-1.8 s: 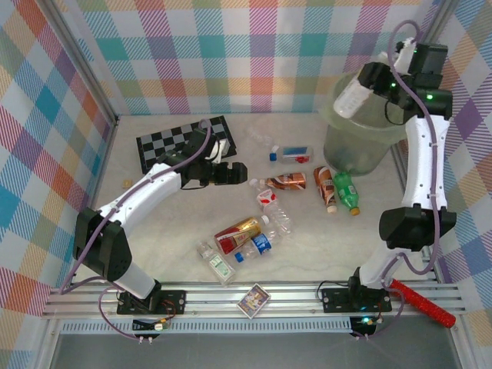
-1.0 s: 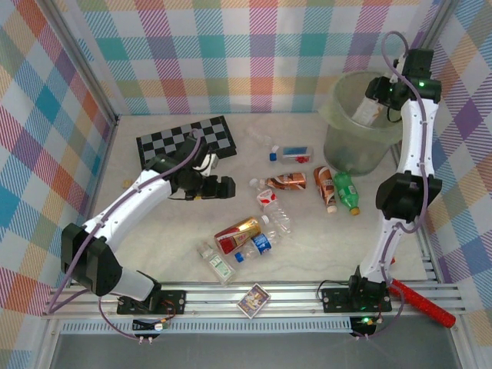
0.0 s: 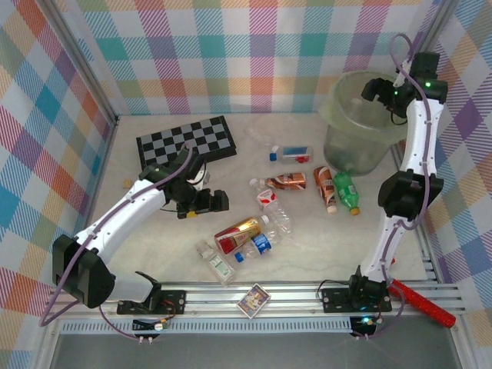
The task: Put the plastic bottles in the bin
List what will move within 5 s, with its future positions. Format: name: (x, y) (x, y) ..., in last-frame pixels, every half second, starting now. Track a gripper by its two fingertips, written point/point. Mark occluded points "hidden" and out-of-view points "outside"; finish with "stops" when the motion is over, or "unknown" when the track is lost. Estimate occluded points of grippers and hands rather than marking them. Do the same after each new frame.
clear bottle with green and white label: (217, 264) (217, 264) (217, 263) (217, 262) (219, 252) (224, 213) (237, 181) (248, 171) (251, 171) (270, 136) (333, 90)
robot's left gripper: (198, 214)/(224, 209) (186, 245)/(209, 232) (191, 260)/(206, 243) (199, 255)/(209, 242) (202, 245)/(209, 236) (198, 197)/(205, 190) (223, 154)/(228, 148) (234, 153)/(238, 147) (238, 153)/(242, 147) (234, 157)/(245, 140) (226, 179)/(246, 169)
robot's right gripper: (367, 95)/(389, 106) (370, 88)/(395, 99) (362, 98)/(387, 108) (359, 103)/(383, 112) (359, 99)/(382, 109) (315, 110)/(334, 116) (263, 153)/(276, 156) (247, 169)/(260, 171) (250, 172)/(259, 174) (260, 155)/(269, 157) (335, 89)/(348, 92)

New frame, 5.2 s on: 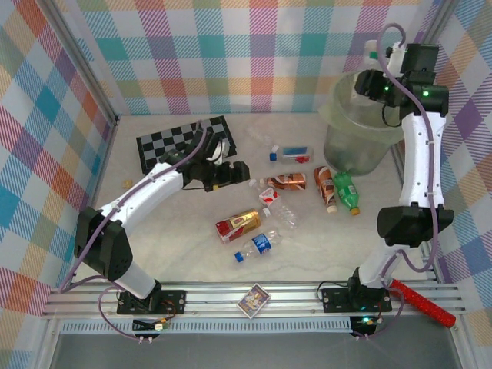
large white-label bottle: (355, 115) (355, 115) (355, 115) (355, 115) hidden hidden hidden hidden hidden (374, 126) (374, 126)
clear bottle with green and white label: (367, 75) (385, 91) hidden hidden hidden hidden hidden hidden hidden hidden hidden
red and gold bottle: (241, 225) (241, 225) (241, 225) (241, 225) (241, 225) (241, 225) (239, 222) (240, 206) (248, 178) (257, 158) (259, 158)
translucent bin with green liner: (369, 122) (369, 122) (369, 122) (369, 122) (369, 122) (383, 125) stops
robot's left gripper: (225, 184)/(247, 178) (225, 196)/(249, 196) (228, 203)/(252, 206) (228, 207)/(252, 214) (226, 215)/(248, 227) (223, 221)/(243, 237) (225, 225)/(237, 235) (216, 211)/(229, 220) (230, 184)/(245, 186) (248, 172)/(261, 172) (250, 174)/(265, 173)
robot's right gripper: (358, 83)/(372, 87) (376, 91)/(390, 95) (371, 99)/(393, 106) (367, 96)/(393, 106) (354, 113)/(380, 125) (337, 133)/(361, 146) (333, 133)/(355, 146) (307, 132)/(330, 140) (258, 144)/(277, 153) (251, 144)/(267, 155) (254, 146)/(265, 152)

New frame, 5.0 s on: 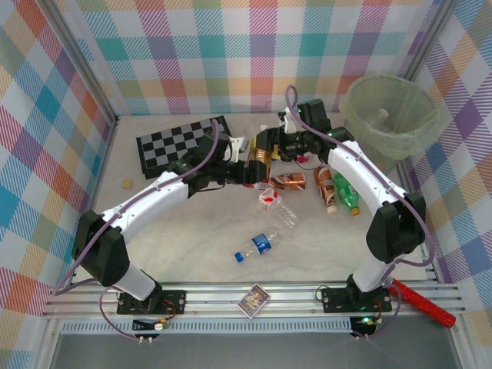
red and gold bottle: (259, 158) (294, 131) (382, 95) (389, 103) (381, 108) (369, 116) (366, 118) (366, 118) (366, 118) hidden (366, 118)
clear bottle with blue label and cap: (258, 246) (258, 246) (258, 246) (258, 246) (258, 246) (258, 246) (258, 246) (258, 246) (256, 244) (258, 234) (246, 204)
robot's left gripper: (250, 173)/(266, 172) (248, 168)/(268, 168) (242, 190)/(265, 194) (239, 202)/(263, 210) (238, 204)/(261, 213) (236, 211)/(259, 221) (236, 222)/(258, 235) (240, 232)/(260, 247) (244, 244)/(259, 256) (247, 239)/(257, 248) (237, 214)/(248, 219)
robot's right gripper: (255, 146)/(265, 152) (290, 117)/(303, 123) (375, 77)/(394, 83) (394, 82)/(414, 87) (373, 99)/(389, 104) (356, 108)/(375, 119) (366, 102)/(391, 114) (367, 95)/(391, 111) (361, 101)/(381, 120) (342, 108)/(358, 126) (309, 117)/(324, 129)

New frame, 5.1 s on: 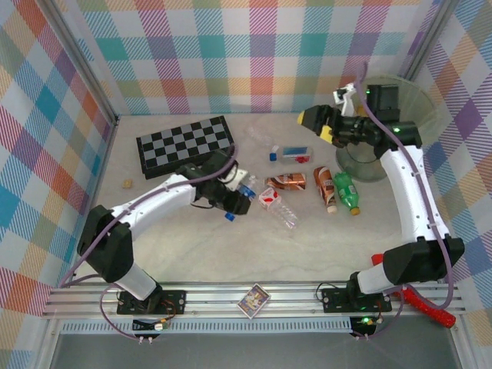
red and gold bottle: (366, 118) (366, 118) (366, 118) (366, 118) (366, 118) (366, 118) (366, 118) (371, 123) (377, 129) (377, 129) hidden
clear bottle with blue label and cap: (243, 197) (239, 176) (245, 170) (254, 168) (288, 143) (381, 91) (387, 92) (366, 102) (365, 110) (366, 115) (366, 115)
robot's left gripper: (234, 205)/(245, 209) (232, 187)/(242, 184) (251, 174)/(256, 170) (256, 180)/(262, 175) (250, 179)/(262, 173) (248, 180)/(262, 174) (245, 180)/(260, 174) (241, 187)/(257, 182) (241, 189)/(257, 184) (240, 190)/(257, 185) (233, 186)/(251, 178)
robot's right gripper: (299, 121)/(315, 132) (250, 149)/(267, 156) (241, 152)/(255, 159) (245, 152)/(253, 157) (277, 129)/(289, 132) (375, 76)/(393, 81) (382, 77)/(398, 84) (359, 93)/(376, 104) (361, 90)/(383, 103) (355, 85)/(379, 96) (316, 100)/(342, 101)

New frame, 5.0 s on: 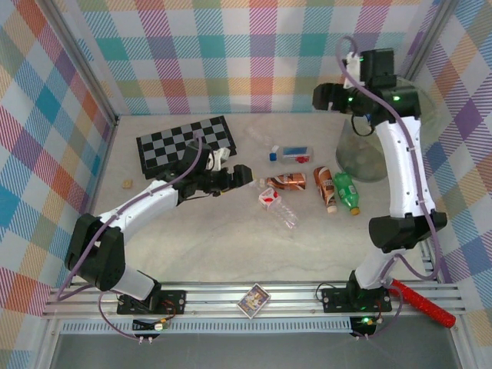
clear bottle with red and white label: (275, 204) (275, 204) (275, 204) (275, 204) (275, 205) (298, 148) (356, 86) (388, 76) (390, 88) (392, 100) hidden
robot's left gripper: (234, 186)/(252, 178) (213, 193)/(230, 179) (208, 197)/(223, 181) (208, 197)/(224, 180) (209, 198)/(224, 181) (209, 196)/(224, 180) (208, 192)/(223, 176) (206, 191)/(222, 174) (206, 195)/(222, 178) stops
robot's right gripper: (318, 98)/(344, 100) (288, 147)/(311, 144) (272, 207)/(292, 199) (268, 209)/(285, 202) (271, 208)/(283, 203) (276, 157)/(290, 152) (365, 77)/(385, 76) (394, 85)/(412, 84) (384, 102)/(402, 101) (388, 109)/(406, 110) (381, 120)/(403, 125)

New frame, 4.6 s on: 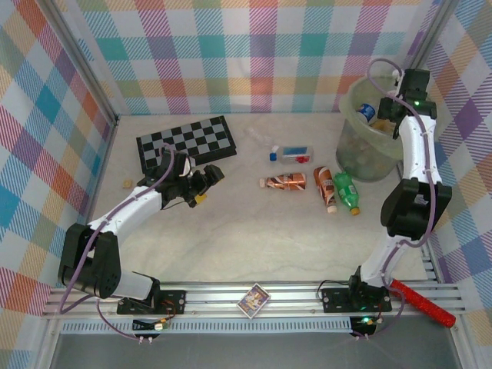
clear bottle with red and white label: (392, 103) hidden hidden hidden hidden (394, 115) stops
clear unlabelled bottle: (262, 138) (262, 138) (262, 138) (262, 138) (262, 138) (262, 138) (262, 138) (262, 138) (271, 135) (313, 121) (355, 106)
robot's right gripper: (387, 110)/(406, 112) (379, 119)/(404, 125) (383, 99)/(414, 107) (337, 94)/(366, 96) (276, 126)/(297, 119) (264, 133)/(282, 128) (256, 146)/(273, 143) (257, 146)/(269, 144) (259, 142)/(269, 139) (276, 103)/(287, 101) (361, 92)/(376, 96)

